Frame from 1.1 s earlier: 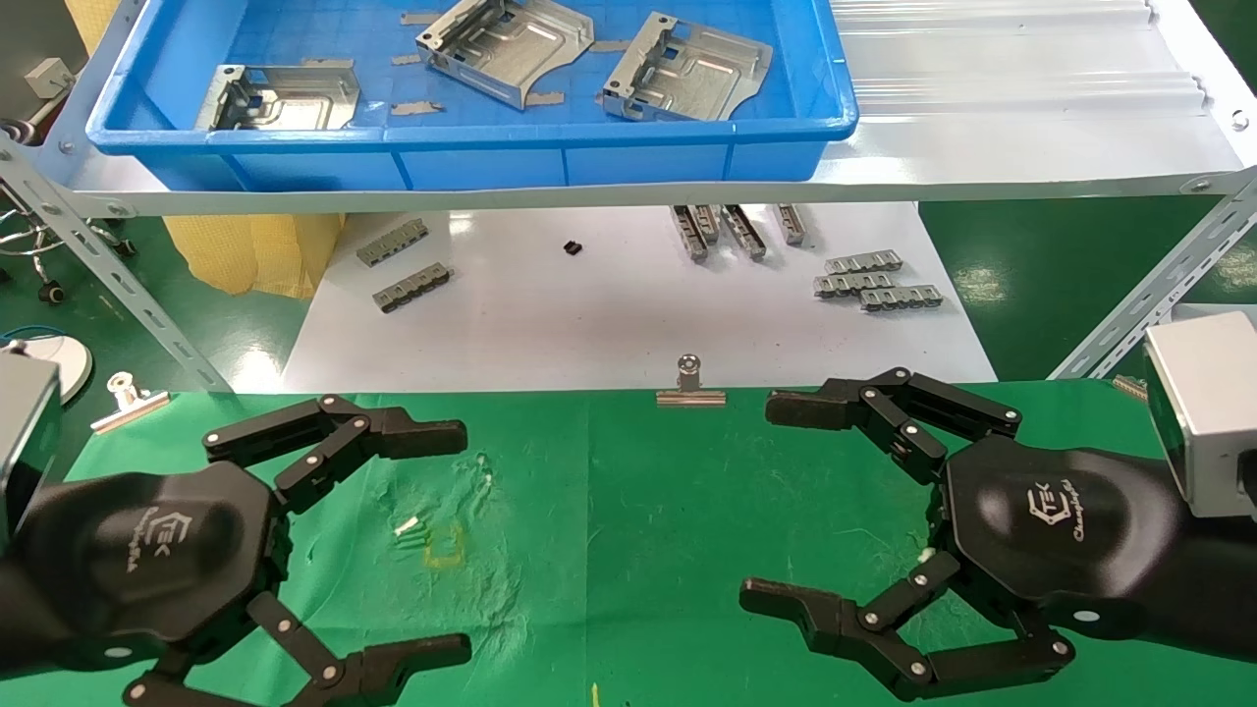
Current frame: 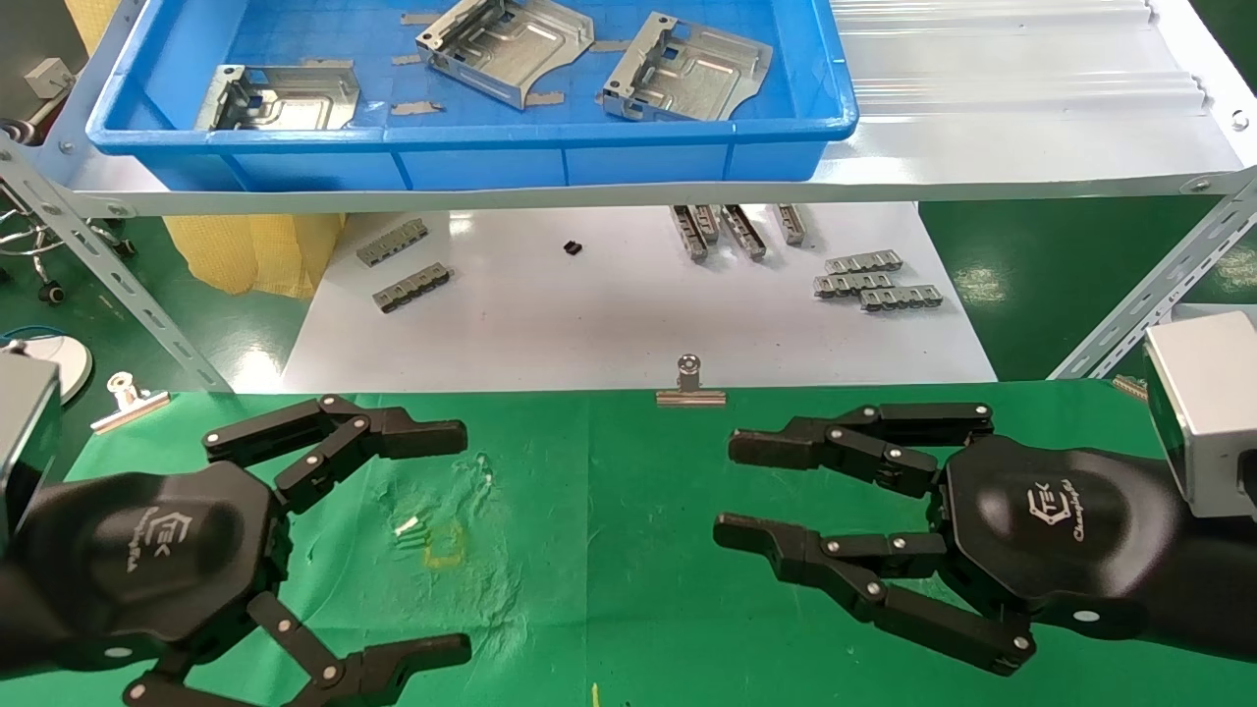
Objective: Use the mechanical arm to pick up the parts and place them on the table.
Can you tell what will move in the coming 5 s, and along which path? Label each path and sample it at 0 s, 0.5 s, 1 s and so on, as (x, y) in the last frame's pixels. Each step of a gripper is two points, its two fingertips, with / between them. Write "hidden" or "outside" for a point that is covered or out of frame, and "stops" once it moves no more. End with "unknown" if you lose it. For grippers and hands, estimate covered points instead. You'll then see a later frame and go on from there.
stamped metal bracket: (505, 43) (505, 43) (505, 43) (505, 43) (505, 43) (507, 43) (501, 39) (517, 6) (521, 133) (467, 384) (440, 543)
robot's left gripper: (460, 619)/(457, 449) (466, 500)/(451, 352) (493, 60)/outside (498, 9)/outside (495, 21)/outside (483, 21)/outside outside outside (490, 57)/(483, 41) (463, 428)/(462, 413) (438, 487)/(438, 474)
robot's right gripper: (726, 532)/(736, 436) (722, 495)/(725, 466) (722, 485)/(723, 476) (722, 485)/(723, 476) (722, 485)/(723, 476) (722, 485)/(723, 476) (722, 494)/(724, 468) (726, 530)/(735, 438) (743, 573)/(756, 410) (753, 590)/(766, 401) (754, 591)/(767, 400)

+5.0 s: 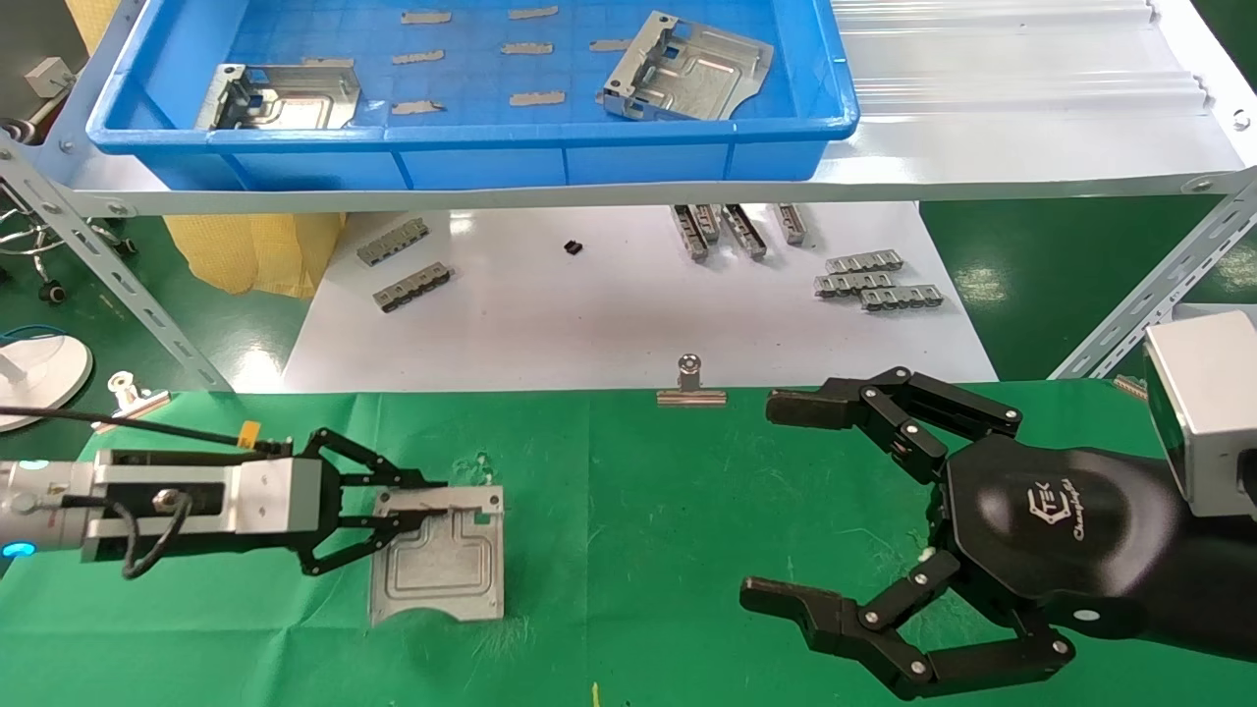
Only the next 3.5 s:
robot's left gripper: (438, 486)/(438, 473) (455, 484)/(454, 461) (463, 463)/(451, 414) (461, 477)/(441, 397) (462, 473)/(438, 378) (460, 484)/(439, 375) (459, 536)/(445, 401) (460, 631)/(458, 456)

